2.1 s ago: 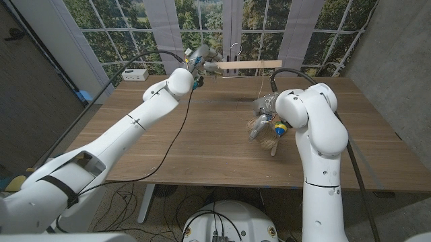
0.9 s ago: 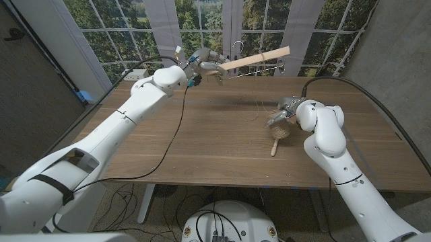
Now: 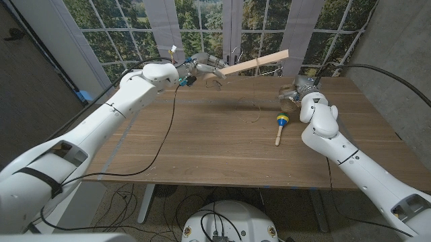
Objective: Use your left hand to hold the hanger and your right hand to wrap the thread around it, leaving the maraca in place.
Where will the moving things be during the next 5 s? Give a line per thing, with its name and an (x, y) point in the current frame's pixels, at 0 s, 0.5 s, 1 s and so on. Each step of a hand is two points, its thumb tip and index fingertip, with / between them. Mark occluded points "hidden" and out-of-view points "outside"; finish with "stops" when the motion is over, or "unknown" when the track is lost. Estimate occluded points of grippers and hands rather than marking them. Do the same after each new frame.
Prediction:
wooden clip hanger: (248, 67) (245, 70) (243, 75) (243, 81) (242, 85) (242, 85) (243, 84) (244, 82) (245, 79) (246, 76) (246, 74)
spool of brown twine: (288, 98) (288, 76) (289, 61) (282, 51) (273, 43) (265, 42) (264, 48) (270, 65) (272, 83) (269, 102) (266, 112)
left robot hand: (225, 77)/(229, 67) (222, 81)/(226, 71) (220, 84)/(224, 74) (218, 88)/(223, 78) (218, 90)/(223, 81) (218, 88)/(223, 80) (219, 86)/(224, 78) (221, 84)/(226, 75) (223, 81)/(228, 73) (224, 79)/(230, 71) (224, 77)/(229, 69)
right robot hand: (278, 97)/(288, 89) (277, 79)/(287, 69) (277, 67)/(288, 56) (268, 57)/(280, 42) (260, 52)/(272, 34) (254, 54)/(264, 33) (257, 62)/(262, 40) (263, 78)/(265, 58) (265, 96)/(266, 76) (263, 114)/(264, 95) (258, 125)/(260, 106)

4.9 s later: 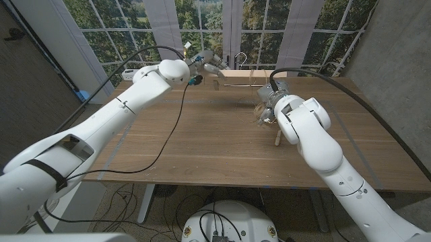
wooden clip hanger: (246, 75) (246, 72) (244, 72) (242, 75) (238, 81) (234, 87) (230, 93) (226, 99) (221, 101) (216, 104) (213, 113)
spool of brown twine: (266, 112) (267, 114) (270, 113) (270, 112) (264, 113) (257, 117) (255, 119) (253, 121) (251, 119) (250, 125) (249, 127)
left robot hand: (224, 77)/(230, 69) (224, 76)/(228, 68) (222, 77)/(226, 68) (220, 79)/(223, 69) (216, 84)/(219, 74) (213, 91)/(216, 81) (209, 97)/(213, 87) (205, 103)/(210, 92) (203, 107)/(208, 96) (205, 110)/(208, 99) (211, 106)/(209, 97)
right robot hand: (259, 124)/(260, 106) (258, 127)/(261, 108) (260, 125)/(264, 107) (260, 123)/(264, 105) (256, 123)/(259, 105) (250, 126)/(253, 108) (247, 127)/(250, 110) (246, 128)/(248, 111) (246, 126)/(246, 108) (249, 126)/(245, 109) (250, 123)/(246, 107)

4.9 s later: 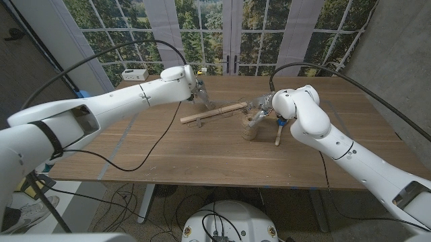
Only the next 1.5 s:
left robot hand: (209, 108)/(209, 100) (215, 99)/(209, 86) (219, 84)/(206, 70) (215, 72)/(205, 63)
right robot hand: (250, 126)/(244, 110) (250, 114)/(250, 99) (249, 98)/(252, 87) (253, 80)/(256, 73)

